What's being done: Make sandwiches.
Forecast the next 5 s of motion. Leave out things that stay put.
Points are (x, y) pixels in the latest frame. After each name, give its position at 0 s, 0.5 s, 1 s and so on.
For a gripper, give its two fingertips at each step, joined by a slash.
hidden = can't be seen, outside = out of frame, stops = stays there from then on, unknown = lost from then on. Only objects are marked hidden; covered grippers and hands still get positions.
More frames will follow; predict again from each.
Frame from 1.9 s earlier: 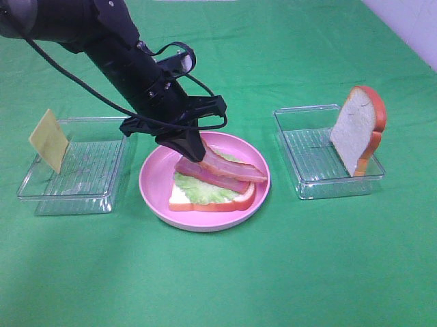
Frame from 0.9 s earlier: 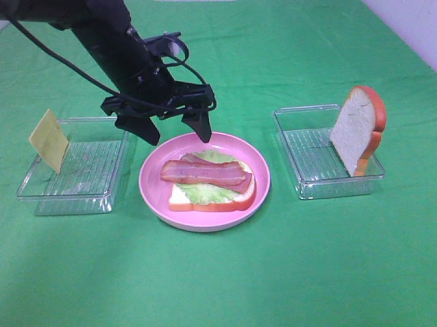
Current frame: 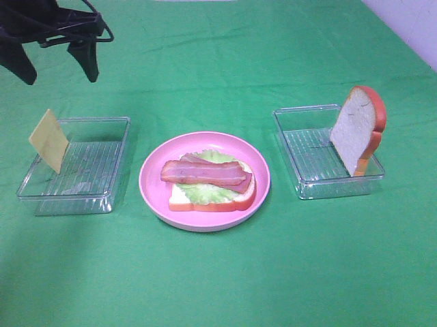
yellow cheese slice: (49, 140) (49, 140) (49, 140) (49, 140) (50, 140) (52, 141) (58, 136) (73, 114) (108, 94) (193, 117) (235, 150)
left gripper: (31, 84)/(93, 81) (5, 92)/(58, 90) (6, 105)/(54, 102) (15, 118)/(59, 115) (23, 132)/(62, 130) (33, 132)/(54, 130) (45, 127)/(51, 125) (58, 106)/(65, 104) (90, 88)/(96, 85) (178, 110)/(184, 107) (219, 143)/(228, 139)

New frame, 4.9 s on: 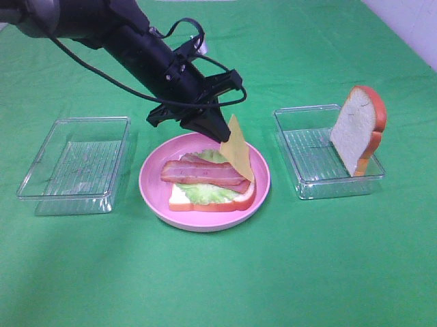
yellow cheese slice: (237, 149) (224, 157) (211, 166) stops
left gripper: (223, 142)/(229, 138) (199, 148)/(221, 144) (176, 154)/(213, 151) (97, 78)/(149, 81) (33, 12)/(96, 20) outside outside outside outside outside outside
right gripper: outside outside outside outside outside outside outside (382, 83)/(436, 85) (370, 88)/(423, 91) (357, 96)/(405, 99) (360, 113)/(388, 110)

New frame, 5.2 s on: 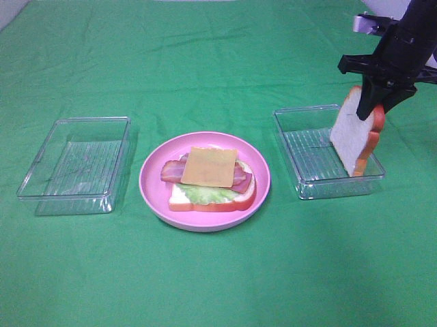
white bread slice: (357, 131) (358, 93) (275, 70) (193, 131) (197, 149) (198, 151) (202, 157) (207, 164) stops
right gripper: (361, 119)/(381, 114) (366, 82)/(387, 77) (294, 56)/(315, 65) (209, 117)/(227, 128) (210, 138)/(227, 147) (212, 141)/(229, 150) (212, 145)/(243, 161) (213, 150)/(257, 172) (257, 134)/(308, 138) (397, 214)/(429, 223) outside

